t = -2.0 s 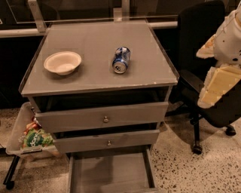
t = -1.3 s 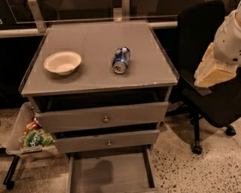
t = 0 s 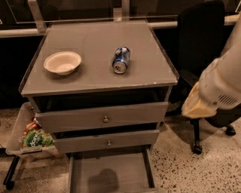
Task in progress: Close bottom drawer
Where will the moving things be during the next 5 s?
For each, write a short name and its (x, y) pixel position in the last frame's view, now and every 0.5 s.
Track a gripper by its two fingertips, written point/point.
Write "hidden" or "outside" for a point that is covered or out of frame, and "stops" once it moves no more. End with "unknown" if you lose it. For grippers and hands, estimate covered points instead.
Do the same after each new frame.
robot gripper with yellow fingers: (185, 114)/(183, 110) (174, 148)/(172, 144) (172, 162)/(170, 159) (169, 168)/(167, 164) (161, 181)/(159, 179) (152, 191)/(151, 191) (148, 191)/(147, 191) outside outside outside outside

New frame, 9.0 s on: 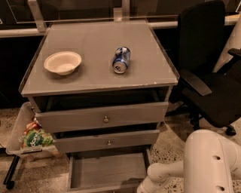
robot gripper with yellow fingers: outside outside outside outside (134, 191)/(133, 191) (133, 191)/(133, 191) (133, 191)/(132, 189) (133, 190)/(132, 188) (132, 191)/(133, 188) (130, 191)/(135, 183) (129, 191)/(136, 181)

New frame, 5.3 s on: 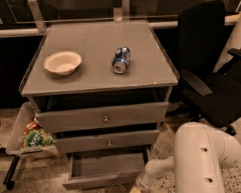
gray wooden drawer: (110, 167) (110, 167) (110, 167) (110, 167) (109, 166) (109, 165) (109, 164) (109, 164) (109, 162) stops
robot gripper with yellow fingers: (130, 191)/(135, 182) (131, 191)/(133, 184) (131, 188)/(131, 186) (131, 184)/(130, 181) (132, 180)/(131, 178) (133, 178)/(132, 175) (133, 175)/(133, 173) (133, 175)/(133, 173) (130, 181)/(135, 169) (127, 185)/(136, 166) (129, 182)/(135, 168)

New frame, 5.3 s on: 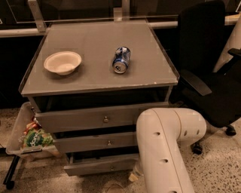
robot gripper with yellow fingers: (130, 180)/(134, 170) (131, 177)/(133, 171) (131, 174)/(131, 172) (131, 173)/(130, 170) (129, 171)/(129, 169) (127, 169)/(126, 167) (124, 166)/(124, 164) (123, 167)/(124, 162) (122, 169)/(125, 160) (121, 171)/(126, 159) (120, 173)/(127, 157)

